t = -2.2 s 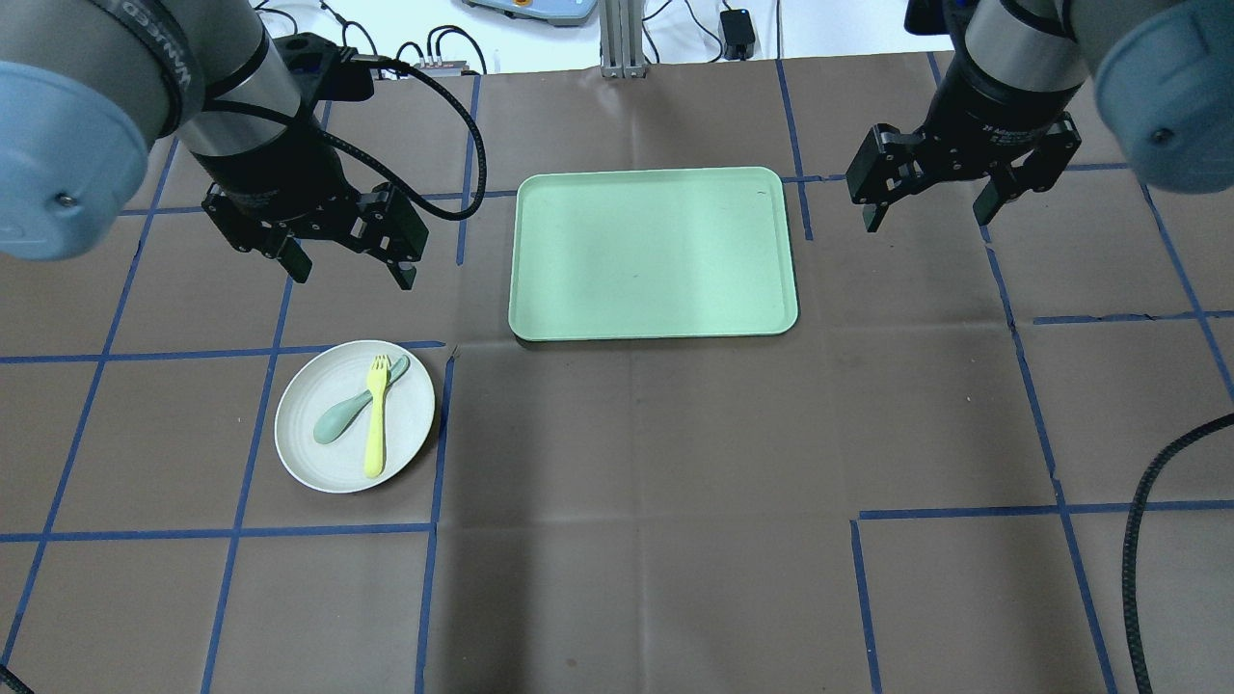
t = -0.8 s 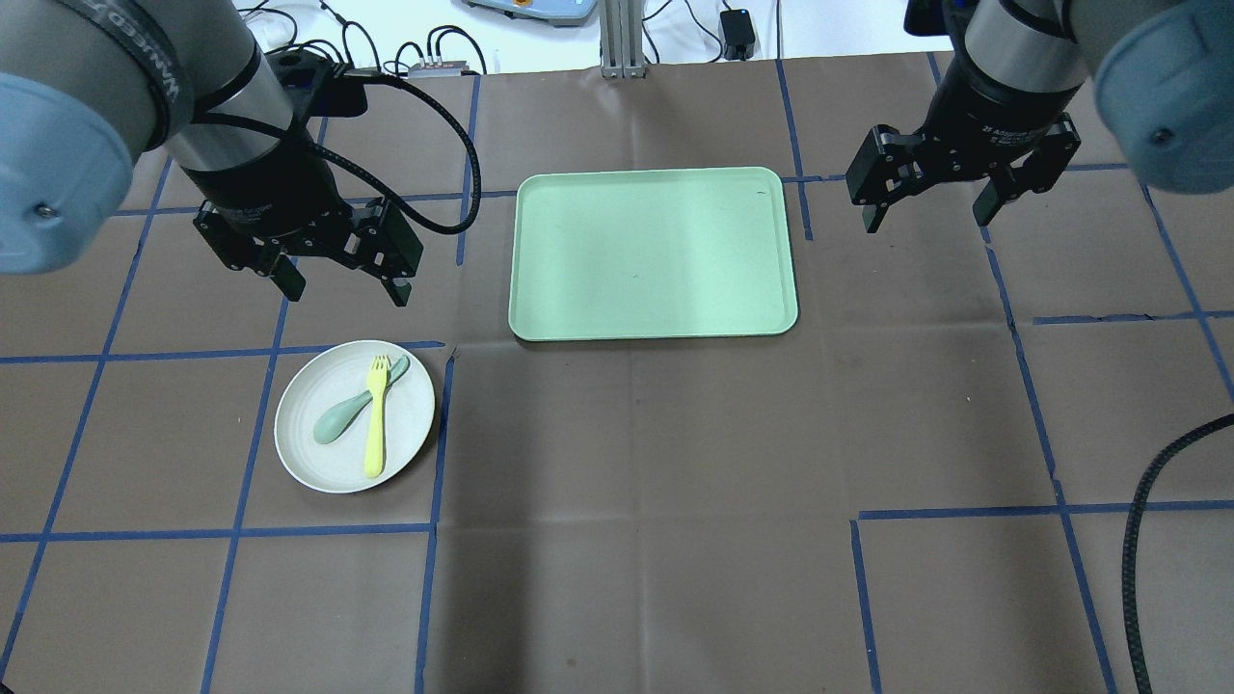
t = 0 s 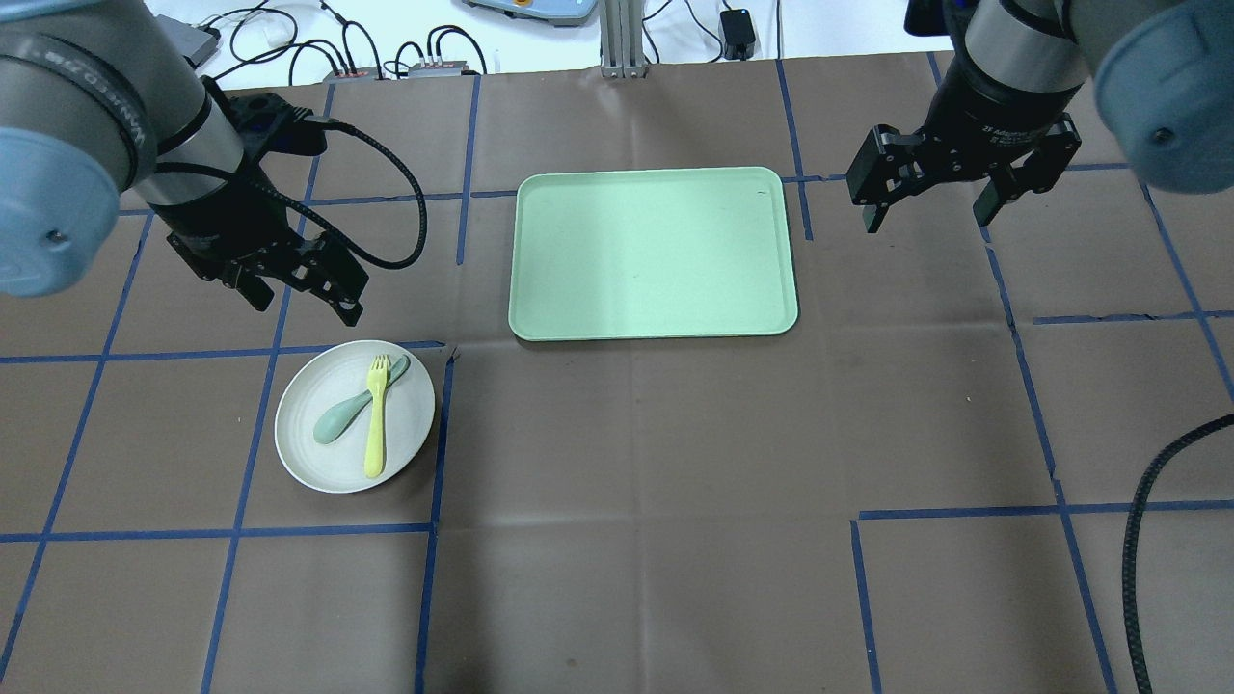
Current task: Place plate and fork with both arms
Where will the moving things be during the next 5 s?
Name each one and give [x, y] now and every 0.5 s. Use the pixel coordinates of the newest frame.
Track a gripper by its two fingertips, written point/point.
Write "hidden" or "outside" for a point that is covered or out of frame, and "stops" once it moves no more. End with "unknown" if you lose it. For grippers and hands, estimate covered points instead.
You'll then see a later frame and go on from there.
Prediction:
white round plate: [355, 416] [355, 416] [355, 416] [355, 416] [355, 416] [356, 416] [361, 412] [371, 392] [393, 365] [451, 318] [522, 272]
yellow plastic fork: [376, 416] [376, 416] [376, 416] [376, 416] [376, 416] [377, 416] [382, 410] [392, 390] [414, 363] [471, 318] [539, 272]
grey-green spoon: [357, 403] [357, 403] [357, 403] [357, 403] [357, 403] [358, 403] [362, 399] [369, 382] [389, 356] [445, 310] [513, 263]
robot's left gripper: [272, 306]/[353, 319] [252, 355]/[320, 367] [247, 393]/[308, 396] [265, 407]/[317, 404] [268, 404]/[316, 401] [278, 406]/[307, 404] [291, 406]/[297, 406] [299, 394]/[301, 393] [320, 372]/[322, 372] [370, 335]/[372, 335] [447, 274]/[449, 273]

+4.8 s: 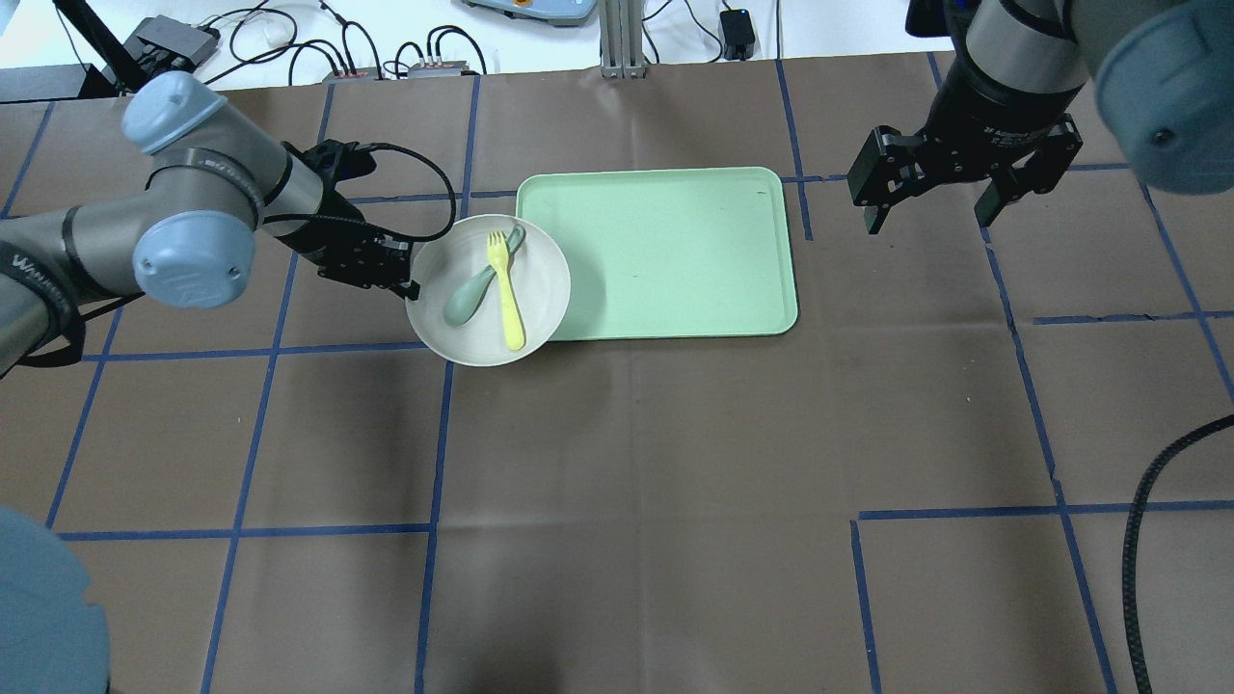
white round plate: [488, 289] [575, 244] [625, 220] [634, 223] [632, 241] stops
yellow plastic fork: [507, 289] [590, 245] [639, 222] [647, 225] [646, 243] stops
grey-green spoon: [480, 281] [566, 236] [615, 215] [622, 217] [621, 233] stops
robot's left gripper: [413, 293]/[415, 293] [507, 243]/[509, 243] [557, 217]/[559, 217] [563, 223]/[565, 223] [561, 243]/[563, 242] [554, 240]/[566, 238] [487, 211]/[549, 202] [370, 202]/[461, 200] [296, 237]/[401, 239] [289, 315]/[385, 328] [254, 328]/[353, 331]
robot's right gripper: [875, 224]/[976, 218] [875, 224]/[976, 218] [875, 224]/[976, 218] [875, 224]/[976, 218] [875, 224]/[976, 218] [875, 224]/[976, 218] [875, 224]/[976, 218] [871, 217]/[972, 211] [858, 200]/[955, 195] [809, 160]/[900, 154] [696, 134]/[778, 128]

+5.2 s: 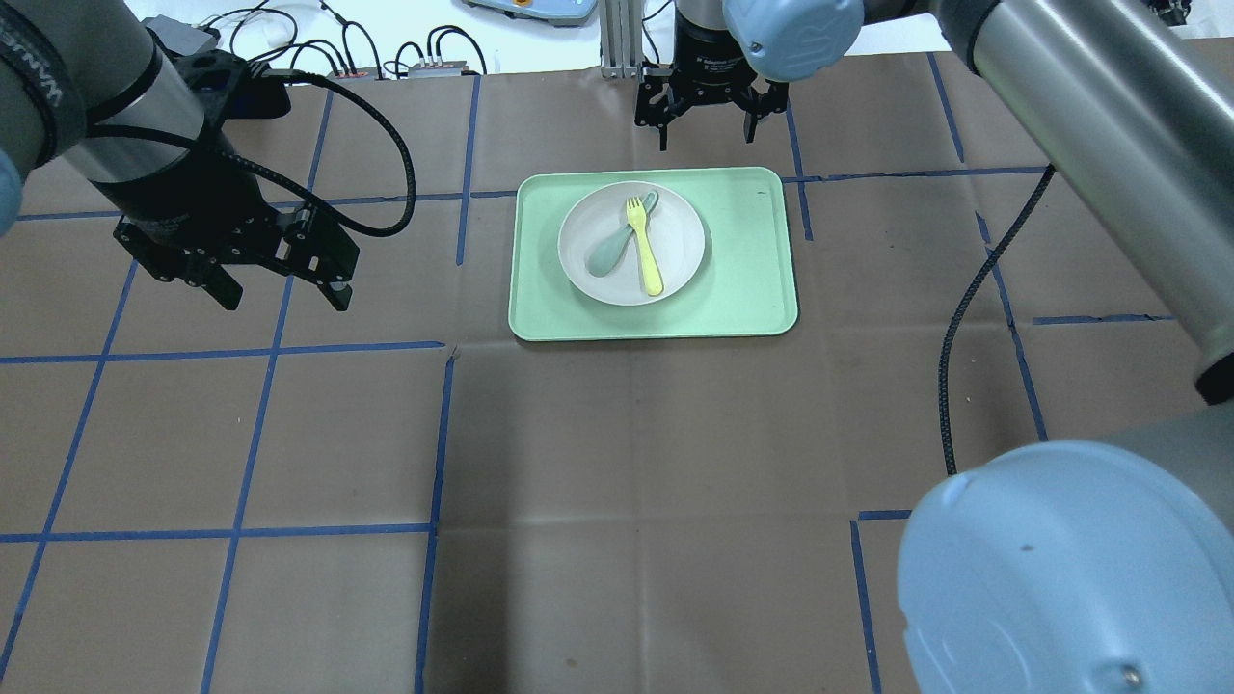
robot's left gripper: [244, 305]/[344, 305] [245, 263]/[344, 259] [252, 276]/[350, 271] [263, 274]/[362, 270] [267, 279]/[365, 276] stops
robot's right gripper: [671, 141]/[750, 135] [649, 169]/[721, 166] [642, 202]/[705, 198] [649, 229]/[697, 225] [653, 231]/[685, 229] [651, 236]/[682, 233] [644, 248]/[675, 245] [647, 249]/[676, 246] [656, 246]/[666, 245] [656, 243]/[665, 242] [656, 234]/[662, 234]

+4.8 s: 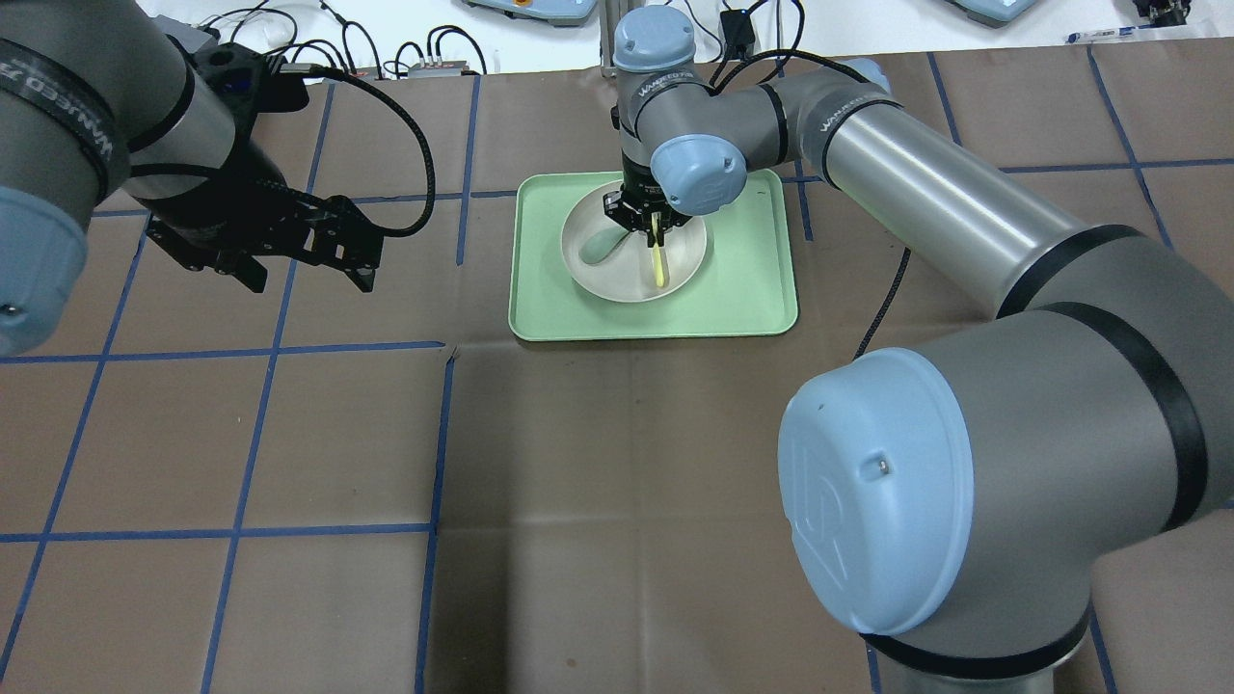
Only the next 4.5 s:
yellow plastic fork: [656, 239] [657, 224] [692, 215] [746, 219] [757, 238] stops
robot's right gripper: [656, 239]/[663, 238] [652, 221]/[659, 220] [693, 211]/[699, 211] [747, 219]/[754, 218] [757, 239]/[763, 239] [755, 239]/[761, 239] [743, 243]/[766, 242] [726, 218]/[792, 217] [762, 189]/[839, 187] [838, 200]/[930, 197]

